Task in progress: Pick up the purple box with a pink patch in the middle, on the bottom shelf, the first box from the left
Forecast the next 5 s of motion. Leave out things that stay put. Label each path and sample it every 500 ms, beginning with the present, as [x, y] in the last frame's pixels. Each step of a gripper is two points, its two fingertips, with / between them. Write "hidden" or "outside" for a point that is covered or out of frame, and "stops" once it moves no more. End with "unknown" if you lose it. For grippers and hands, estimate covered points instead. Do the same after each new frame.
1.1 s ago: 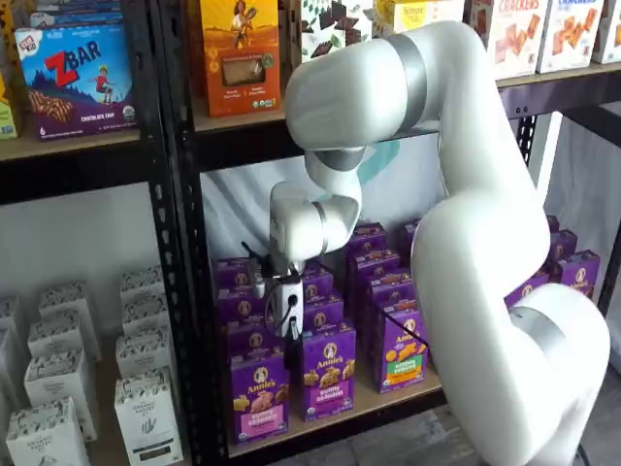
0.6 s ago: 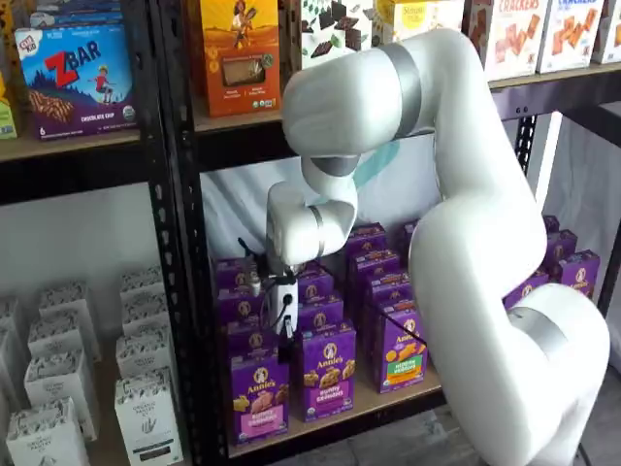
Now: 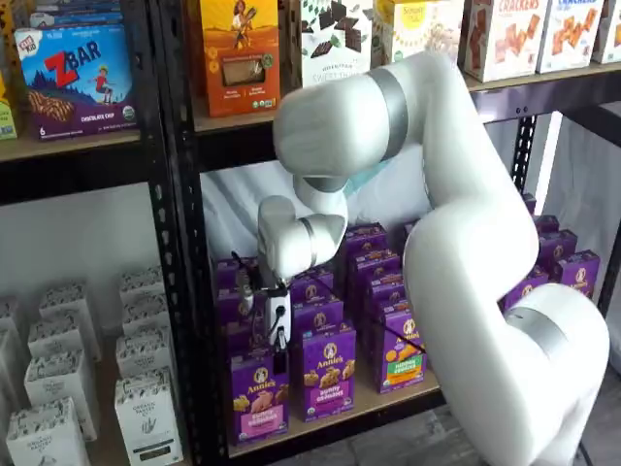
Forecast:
purple box with pink patch: [259, 397] [259, 397] [259, 397] [259, 397] [259, 397] [259, 397] [260, 398] [261, 398] [264, 400] [273, 402] [284, 403]
robot gripper: [279, 374]/[274, 353] [276, 384]/[270, 364] [274, 390]/[268, 370] [272, 395]/[267, 375] [271, 394]/[265, 374] [271, 393]/[265, 375] [271, 392]/[266, 379] [272, 390]/[268, 379] [275, 389]/[271, 379] [284, 388]/[280, 378] [296, 387]/[292, 376]

